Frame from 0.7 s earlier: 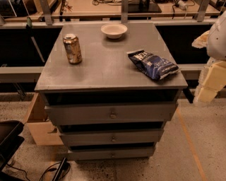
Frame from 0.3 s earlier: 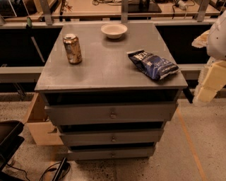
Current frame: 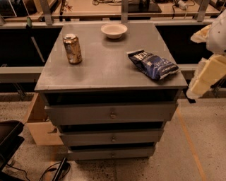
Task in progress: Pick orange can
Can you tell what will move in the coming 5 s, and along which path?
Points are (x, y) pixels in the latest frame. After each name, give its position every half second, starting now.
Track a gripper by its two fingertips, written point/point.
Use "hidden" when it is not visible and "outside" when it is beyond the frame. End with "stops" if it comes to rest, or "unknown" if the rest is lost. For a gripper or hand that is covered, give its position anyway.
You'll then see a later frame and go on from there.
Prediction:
orange can: (73, 49) (73, 49) (73, 49) (73, 49) (73, 49) (73, 49) (73, 49) (73, 49) (71, 49) (69, 50) (68, 50)
robot gripper: (191, 96)/(192, 39) (169, 75)/(181, 27) (154, 60)/(172, 17) (141, 48)/(163, 7) (129, 45)/(152, 5) (103, 46)/(126, 12) (80, 43)/(103, 17) (68, 47)/(89, 24) (58, 49)/(77, 31) (52, 49)/(67, 36) (52, 48)/(61, 38)

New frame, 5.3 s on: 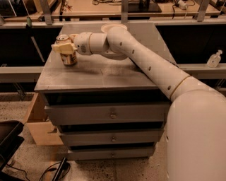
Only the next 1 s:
orange can: (67, 50) (65, 48) (61, 44)
robot gripper: (52, 47)/(59, 39) (51, 45)/(57, 37) (48, 41)/(54, 33)

